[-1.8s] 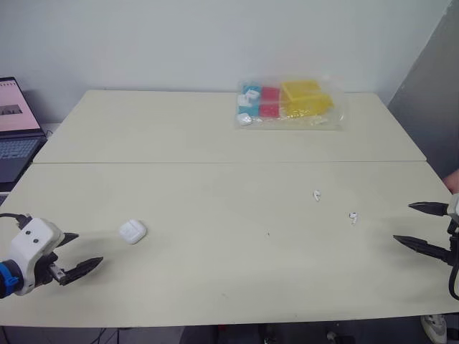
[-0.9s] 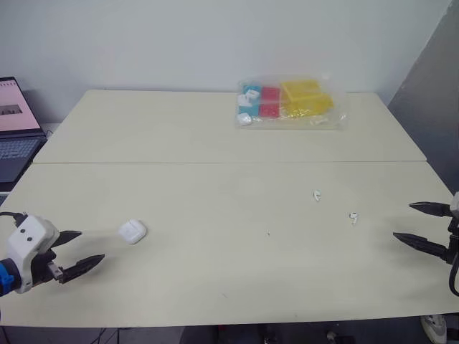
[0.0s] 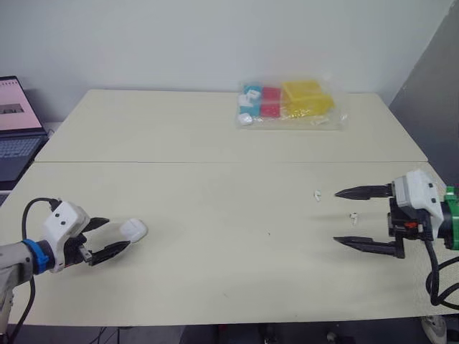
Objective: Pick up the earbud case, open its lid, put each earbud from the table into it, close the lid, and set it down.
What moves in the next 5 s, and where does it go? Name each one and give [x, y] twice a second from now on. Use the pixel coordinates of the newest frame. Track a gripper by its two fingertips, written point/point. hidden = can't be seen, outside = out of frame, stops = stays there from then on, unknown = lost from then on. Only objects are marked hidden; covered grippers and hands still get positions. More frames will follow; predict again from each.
white earbud case: [133, 231] [133, 231] [136, 229] [155, 234] [249, 215] [268, 210] [268, 209] [270, 213] [289, 213] [299, 213] [295, 211]
left gripper: [110, 220]/[131, 242] [128, 221]/[145, 242] [134, 217]/[150, 237] [156, 223]/[168, 244] [254, 200]/[258, 229] [274, 194]/[275, 226] [274, 193]/[275, 226] [261, 189]/[265, 229] [273, 190]/[282, 225] [282, 192]/[293, 225] [284, 194]/[295, 227]
right gripper: [334, 195]/[333, 238] [293, 206]/[298, 252] [290, 206]/[296, 252] [293, 199]/[296, 244] [288, 206]/[277, 231] [277, 210]/[266, 224] [268, 211]/[260, 218] [271, 212]/[264, 221] [289, 209]/[286, 221] [298, 206]/[298, 220] [295, 202]/[294, 218]

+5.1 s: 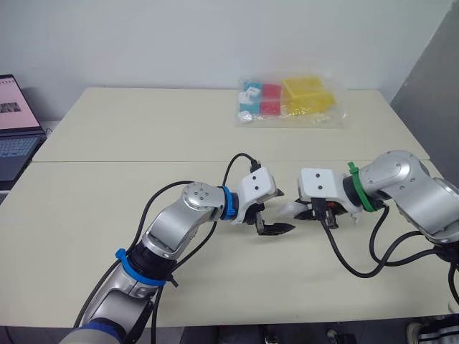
white earbud case: [294, 210] [293, 209] [293, 209] [285, 204] [284, 199] [284, 201] [284, 206] [279, 204] [273, 202] [269, 201] [269, 201]
left gripper: [285, 194]/[296, 227] [286, 202]/[293, 216] [285, 202]/[294, 216] [279, 200]/[287, 211] [278, 196]/[286, 207] [278, 198]/[286, 209] [277, 205]/[285, 217] [272, 204]/[280, 215] [267, 203]/[276, 213] [263, 202]/[271, 212] [263, 203]/[271, 212]
right gripper: [294, 201]/[293, 218] [294, 201]/[293, 219] [293, 200]/[294, 221] [302, 182]/[301, 211] [292, 173]/[290, 205] [282, 173]/[281, 204] [292, 167]/[289, 196] [315, 183]/[308, 204] [338, 198]/[327, 211] [356, 211]/[342, 216] [355, 213]/[344, 216]

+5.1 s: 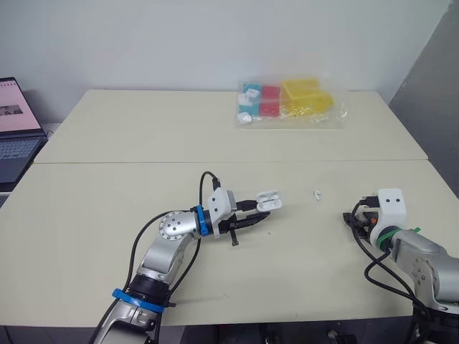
white earbud case: [269, 201] [268, 205] [266, 210] [266, 212] [268, 214] [273, 217] [273, 216] [273, 212] [272, 198] [268, 180] [267, 178]
white earbud: [354, 218] [359, 220] [369, 243] [369, 243] [368, 242] [368, 242] [368, 242] [358, 231] [312, 183] [280, 156] [275, 168]
left gripper: [263, 203]/[271, 212] [262, 206]/[270, 216] [260, 212]/[269, 221] [260, 214]/[268, 223] [262, 217]/[271, 226] [267, 219]/[276, 229] [267, 217]/[276, 226] [267, 214]/[276, 223] [266, 200]/[276, 209] [262, 183]/[273, 190] [260, 183]/[272, 189]
right gripper: [354, 213]/[344, 216] [358, 216]/[351, 219] [361, 240]/[363, 248] [360, 239]/[366, 253] [369, 227]/[373, 248] [366, 228]/[366, 249] [363, 231]/[362, 247] [354, 226]/[353, 234] [308, 177]/[304, 187] [279, 148]/[272, 158] [276, 161]/[269, 169]

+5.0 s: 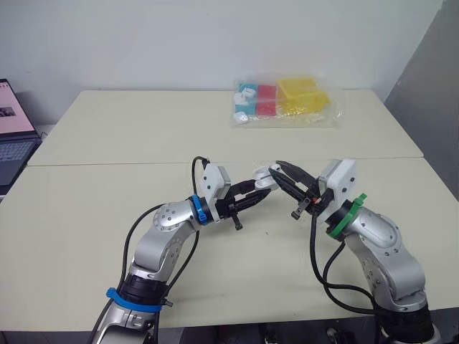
white earbud case: [267, 178] [267, 179] [268, 179] [267, 179] [264, 183] [260, 187] [259, 191] [258, 195] [256, 201] [254, 206] [254, 207]
white earbud: [275, 168] [274, 174] [275, 176] [273, 179] [270, 183] [266, 188] [265, 192] [265, 196] [262, 202] [260, 206] [261, 208]
white earbud: hidden hidden hidden hidden hidden [317, 195] [322, 208] [327, 222] [342, 238] [355, 241] [359, 242]
left gripper: [260, 183]/[272, 189] [261, 184]/[272, 190] [262, 184]/[273, 190] [260, 183]/[272, 189] [257, 186]/[267, 194] [253, 190]/[263, 198] [253, 194]/[263, 202] [252, 198]/[262, 206] [249, 205]/[260, 211] [247, 209]/[257, 216] [247, 210]/[257, 217]
right gripper: [276, 161]/[269, 169] [276, 167]/[269, 175] [278, 169]/[269, 179] [285, 173]/[269, 191] [301, 180]/[289, 190] [318, 187]/[308, 190] [320, 202]/[315, 208] [323, 217]/[322, 225] [335, 235]/[338, 244] [347, 239]/[351, 247] [349, 231]/[360, 256]

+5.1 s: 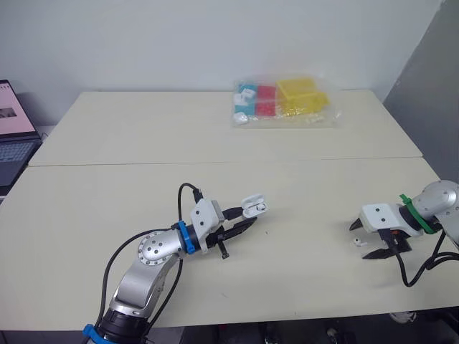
white earbud case: [254, 207] [255, 208] [256, 209] [258, 211] [260, 208] [263, 190] [265, 179] [265, 174] stops
white earbud: [261, 208] [262, 209] [263, 210] [265, 212] [267, 208] [270, 193] hidden hidden hidden hidden hidden
white earbud: [359, 242] [359, 242] [359, 242] [360, 242] [350, 230] [301, 187] [266, 173] [260, 172] [259, 173] [257, 176] [259, 178]
left gripper: [247, 210]/[257, 217] [249, 211]/[259, 219] [250, 213]/[260, 220] [252, 214]/[262, 222] [254, 211]/[264, 218] [257, 195]/[268, 201] [259, 183]/[270, 190] [259, 178]/[270, 186] stops
right gripper: [349, 230]/[361, 258] [352, 228]/[359, 258] [355, 226]/[357, 257] [355, 232]/[356, 249] [347, 225]/[347, 234] [298, 182]/[294, 192] [265, 168]/[259, 176] [260, 166]/[254, 174] [259, 168]/[253, 176] [260, 168]/[244, 188] [280, 146]/[263, 168]

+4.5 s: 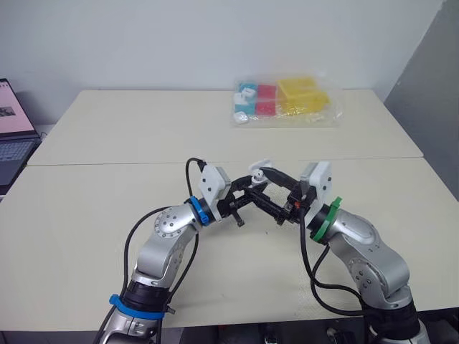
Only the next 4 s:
white earbud case: [262, 173] [263, 175] [265, 180] [274, 194] [275, 197] [272, 196] [268, 211] [266, 214] [264, 215]
white earbud: hidden hidden [273, 180] [281, 193] hidden hidden hidden hidden hidden
white earbud: [257, 176] [259, 178] [262, 184] [270, 196] hidden hidden hidden hidden hidden
left gripper: [257, 178]/[268, 183] [257, 180]/[269, 186] [259, 184]/[271, 191] [267, 196]/[278, 204] [268, 196]/[278, 204] [266, 195]/[275, 202] [259, 210]/[265, 218] [218, 210]/[224, 235] [194, 211]/[200, 245]
right gripper: [260, 168]/[244, 188] [280, 146]/[263, 168] [292, 134]/[277, 154] [274, 163]/[273, 166] [275, 186]/[273, 189] [282, 198]/[281, 201] [306, 207]/[304, 213] [317, 205]/[316, 225] [323, 204]/[323, 233]

